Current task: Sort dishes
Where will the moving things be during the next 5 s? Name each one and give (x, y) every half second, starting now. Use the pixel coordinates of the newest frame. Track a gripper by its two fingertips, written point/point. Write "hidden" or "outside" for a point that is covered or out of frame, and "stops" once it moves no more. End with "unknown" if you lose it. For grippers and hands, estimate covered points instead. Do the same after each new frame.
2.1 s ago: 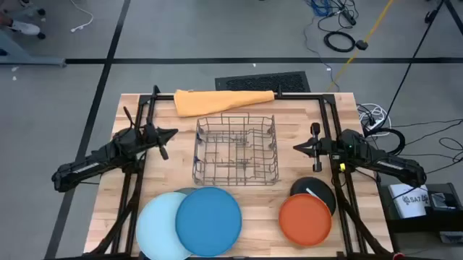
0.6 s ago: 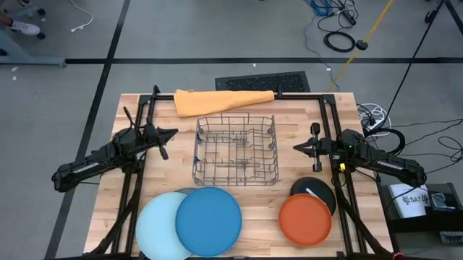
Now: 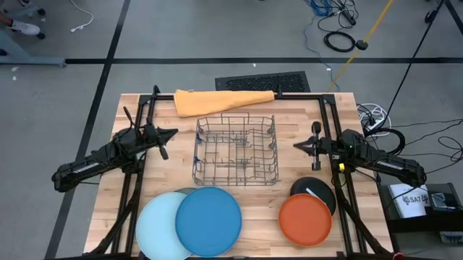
robot's left gripper: (178, 131)/(178, 131) (178, 131)/(178, 131) (178, 131)/(178, 131) (178, 131)/(178, 131) (181, 139)/(181, 139) (149, 159)/(149, 159) (142, 153)/(142, 153) (152, 151)/(152, 151) (154, 153)/(154, 153) (159, 154)/(159, 154) (160, 154)/(160, 154)
robot's right gripper: (293, 143)/(293, 143) (308, 128)/(308, 128) (287, 111)/(287, 111) (247, 134)/(247, 133) (243, 176)/(243, 175) (223, 217)/(223, 216) (216, 222)/(216, 218) (230, 230)/(235, 220) (233, 232)/(241, 225) (236, 228)/(245, 223) (238, 222)/(247, 218)

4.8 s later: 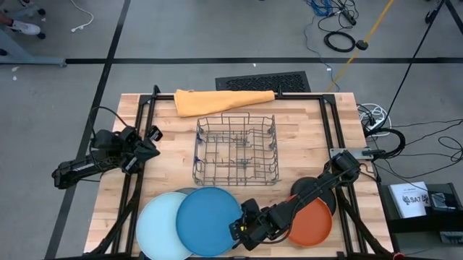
dark blue plate: (208, 222) (208, 222) (208, 223) (204, 227) (200, 229) (193, 219) (187, 200) (191, 176) (201, 145) (200, 136) (206, 135)
light blue plate: (169, 227) (169, 227) (169, 227) (172, 222) (177, 218) (184, 217) stops
robot's left gripper: (160, 154)/(160, 154) (160, 154)/(160, 154) (161, 154)/(161, 154) (161, 154)/(161, 154) (161, 154)/(161, 154) (161, 154)/(161, 154) (159, 154)/(159, 154) (133, 158)/(133, 158) (135, 161)/(135, 161) (146, 149)/(146, 149) (150, 148)/(150, 148)
robot's right gripper: (235, 224)/(244, 220) (234, 222)/(243, 218) (233, 220)/(240, 218) (235, 218)/(235, 218) (229, 214)/(229, 214) (221, 201)/(221, 201) (215, 186)/(215, 186) (225, 163)/(225, 162) (236, 141)/(236, 141) (231, 135)/(232, 135) (229, 135)/(229, 135)

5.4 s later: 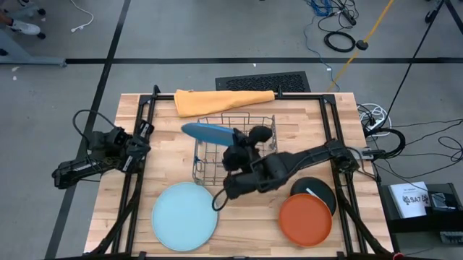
dark blue plate: (212, 134) (211, 121) (209, 134) (204, 138) (199, 142) (198, 146) (197, 149) (196, 147) (197, 143) stops
robot's left gripper: (150, 150)/(150, 150) (150, 153)/(150, 153) (150, 148)/(150, 148) (151, 144)/(151, 144) (153, 144)/(153, 144) (159, 145)/(159, 145) stops
robot's right gripper: (235, 127)/(235, 127) (221, 103)/(221, 103) (212, 104)/(212, 104) (201, 107)/(201, 107) (197, 110)/(197, 110) (196, 114)/(196, 114) (193, 119)/(193, 119) (192, 116)/(192, 115) (193, 116)/(191, 114) (195, 117)/(188, 106) (206, 107)/(200, 95)

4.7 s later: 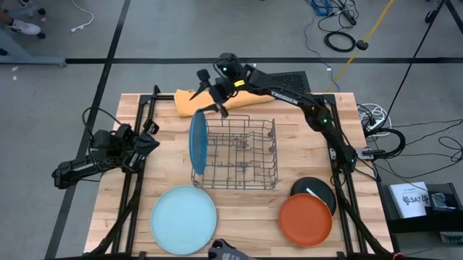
dark blue plate: (198, 142) (198, 142) (198, 142) (198, 142) (200, 143) (210, 147) (221, 151) (223, 151) (226, 152) stops
wire dish rack: (235, 153) (235, 153) (235, 153) (235, 153) (236, 154) (240, 157) (245, 160) stops
robot's left gripper: (159, 145)/(159, 145) (159, 145)/(159, 145) (155, 142)/(155, 142) (155, 141)/(155, 141) (154, 149)/(154, 149) (151, 156)/(151, 156) stops
robot's right gripper: (196, 111)/(190, 99) (213, 117)/(207, 104) (217, 177)/(209, 165) (218, 214)/(211, 206) (209, 213)/(210, 205) (209, 215)/(215, 208) (205, 206)/(210, 198) (203, 226)/(207, 217) (218, 232)/(222, 224) (214, 229)/(220, 223) (210, 217)/(217, 213)

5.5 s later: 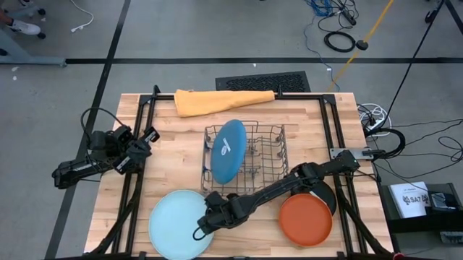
robot's left gripper: (151, 155)/(151, 155) (151, 153)/(151, 153) (151, 153)/(151, 153) (151, 153)/(151, 153) (151, 153)/(151, 153) (151, 153)/(151, 153) (151, 154)/(151, 154) (151, 154)/(151, 154) (150, 153)/(150, 153) (138, 138)/(138, 138) (170, 154)/(168, 156)
robot's right gripper: (209, 212)/(213, 208) (210, 208)/(211, 208) (209, 210)/(209, 209) (206, 210)/(212, 204) (206, 209)/(211, 204) (206, 208)/(211, 203) (205, 206)/(209, 202) (206, 203)/(206, 203) (205, 201)/(205, 201) (204, 194)/(205, 194) (205, 193)/(205, 192)

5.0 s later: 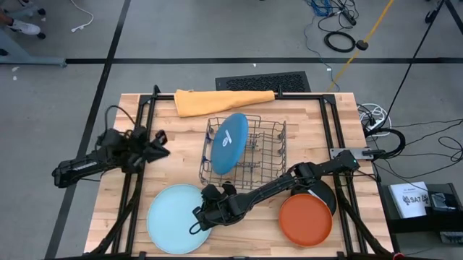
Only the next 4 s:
robot's left gripper: (170, 154)/(168, 156) (164, 159)/(156, 166) (172, 175)/(169, 181) (154, 187)/(154, 192) (150, 191)/(152, 197) (154, 193)/(155, 200) (156, 201)/(156, 207) (158, 200)/(158, 201) (155, 197)/(155, 197)

